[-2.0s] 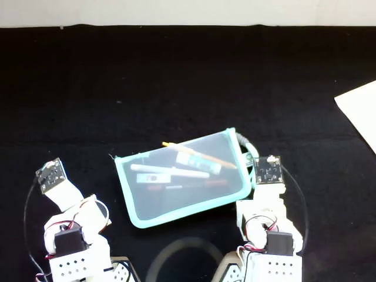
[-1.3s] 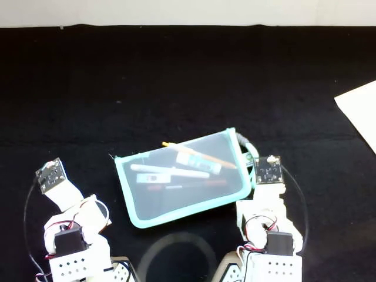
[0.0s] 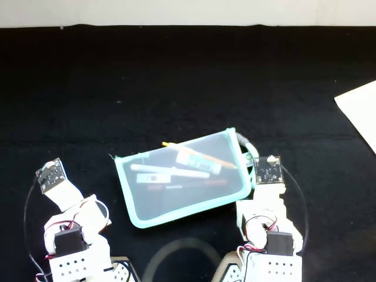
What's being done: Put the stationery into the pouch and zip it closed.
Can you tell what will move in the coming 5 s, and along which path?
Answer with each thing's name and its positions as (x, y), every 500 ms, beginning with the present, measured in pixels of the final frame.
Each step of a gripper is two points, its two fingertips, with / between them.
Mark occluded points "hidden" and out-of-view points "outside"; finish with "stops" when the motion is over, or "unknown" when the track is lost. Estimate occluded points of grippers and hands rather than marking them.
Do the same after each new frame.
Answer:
teal mesh zipper pouch: (184, 179) (184, 179) (184, 178) (183, 178) (182, 177) (182, 177) (182, 177) (181, 178) (177, 183) stops
left gripper: (101, 224)/(96, 227) (101, 224)/(96, 227) (101, 224)/(96, 227) (105, 213)/(100, 216) (102, 187)/(96, 189) (89, 167)/(82, 169) (96, 168)/(90, 170) (97, 168)/(90, 170) (97, 168)/(90, 170) (98, 172)/(91, 173) (100, 180)/(93, 182)
right gripper: (249, 206)/(255, 206) (249, 206)/(255, 206) (249, 203)/(255, 203) (251, 189)/(257, 189) (258, 174)/(265, 174) (263, 170)/(274, 169) (253, 164)/(276, 158) (247, 172)/(267, 168) (245, 171)/(257, 169) (249, 164)/(256, 163) (258, 147)/(264, 147)

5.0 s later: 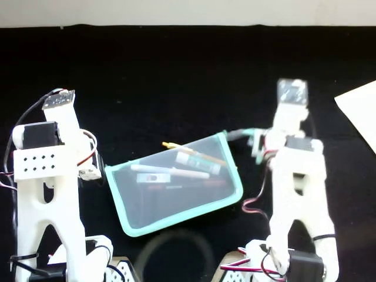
teal mesh zipper pouch: (175, 184) (187, 179) (174, 170) (152, 176) (139, 180) (120, 174) (106, 186) (109, 179) (107, 178) stops
left gripper: (100, 180)/(93, 182) (100, 180)/(93, 182) (99, 179)/(92, 180) (83, 140)/(72, 143) (89, 140)/(59, 149) (88, 143)/(46, 152) (70, 139)/(27, 152) (56, 136)/(13, 155) (69, 117)/(29, 128) (69, 98)/(31, 104) (65, 103)/(28, 104)
right gripper: (258, 147)/(264, 147) (263, 96)/(269, 97) (221, 81)/(229, 79) (175, 81)/(183, 76) (123, 93)/(132, 87) (90, 96)/(98, 90) (100, 103)/(106, 95) (133, 87)/(140, 80) (134, 88)/(141, 82) stops

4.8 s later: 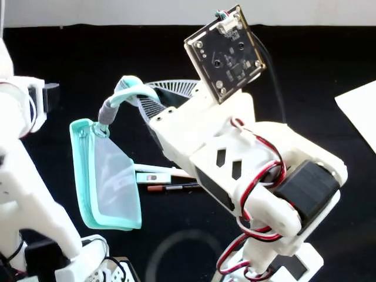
teal mesh zipper pouch: (104, 178) (105, 178) (109, 178) (105, 178) (99, 175) (142, 171) (158, 166) (144, 164) (134, 164) (122, 165) (112, 167)
left gripper: (58, 86)/(21, 93) (76, 128)/(40, 121) (94, 127)/(63, 116) (90, 135)/(72, 124) (77, 130)/(67, 124) (63, 123)/(56, 121) (62, 149)/(53, 148) (95, 197)/(82, 196) (134, 211)/(114, 204) (149, 208)/(127, 196) (143, 210)/(126, 202)
right gripper: (135, 90)/(142, 84) (135, 90)/(142, 84) (136, 91)/(143, 84) (136, 91)/(143, 85) (155, 82)/(162, 76) (194, 68)/(202, 64) (178, 64)/(186, 59) (127, 75)/(134, 69) (97, 80)/(104, 73) (81, 83)/(88, 76) (68, 97)/(75, 90)

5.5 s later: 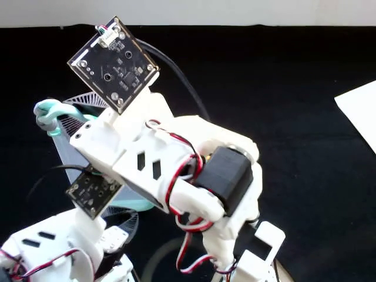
teal mesh zipper pouch: (102, 170) (101, 174) (100, 177) (99, 181) (99, 182) (99, 184) (99, 186) (99, 189) (101, 193) stops
left gripper: (137, 212)/(125, 209) (97, 184)/(83, 184) (58, 157)/(41, 160) (26, 131)/(10, 136) (26, 117)/(19, 121) (27, 127)/(20, 130) (27, 137)/(20, 140) (40, 139)/(32, 142) (44, 147)/(37, 149) (43, 161)/(36, 163) (41, 166)/(35, 169)
right gripper: (55, 110)/(62, 103) (58, 113)/(64, 106) (61, 116)/(67, 108) (63, 118)/(70, 111) (63, 119)/(70, 112) (61, 123)/(68, 116) (59, 127)/(66, 120) (58, 128)/(65, 121) (58, 129)/(65, 121) (63, 122)/(70, 114) (66, 116)/(73, 109)

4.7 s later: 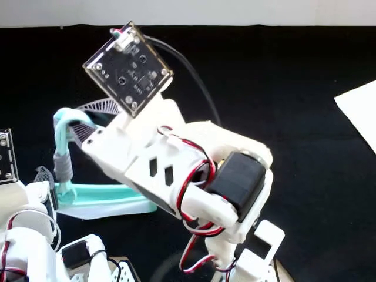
teal mesh zipper pouch: (103, 199) (100, 194) (96, 190) (94, 189) (95, 187) (95, 186) (95, 186) (95, 186) (95, 186) (95, 186) (96, 183)
left gripper: (43, 166)/(36, 169) (39, 166)/(33, 169) (38, 169)/(31, 171) (34, 173)/(28, 174) (35, 172)/(29, 173) (35, 170)/(29, 172) (35, 170)/(29, 172) (35, 170)/(29, 172) (36, 170)/(30, 172) (34, 172)/(28, 173) (37, 163)/(31, 163)
right gripper: (66, 118)/(73, 110) (67, 116)/(74, 108) (67, 115)/(74, 107) (68, 116)/(75, 108) (132, 83)/(139, 77) (202, 104)/(209, 98) (238, 130)/(246, 126) (256, 149)/(264, 145) (263, 151)/(271, 147) (225, 183)/(231, 179) (220, 190)/(225, 185)

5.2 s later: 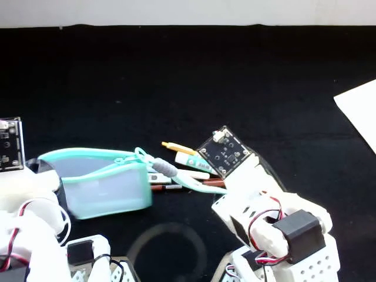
teal mesh zipper pouch: (96, 182) (84, 183) stops
yellow pen: (199, 156) (199, 156) (199, 156) (199, 156) (199, 156) (199, 156) (199, 156) (199, 158) (196, 149) (189, 111) (182, 67)
white and green glue stick: (198, 163) (198, 163) (198, 163) (198, 163) (198, 163) (198, 163) (198, 163) hidden (196, 149) (193, 115) (189, 73)
left gripper: (39, 159)/(32, 159) (31, 159)/(24, 160) (30, 160)/(23, 160) (30, 161)/(23, 161) stops
right gripper: (217, 193)/(223, 187) (213, 199)/(229, 184) (197, 196)/(216, 179) (200, 185)/(216, 167) (209, 173)/(221, 155) (206, 167)/(215, 148) (192, 169)/(196, 152) (193, 166)/(195, 155) (192, 155)/(199, 143) (183, 110)/(198, 105) (172, 58)/(196, 59)

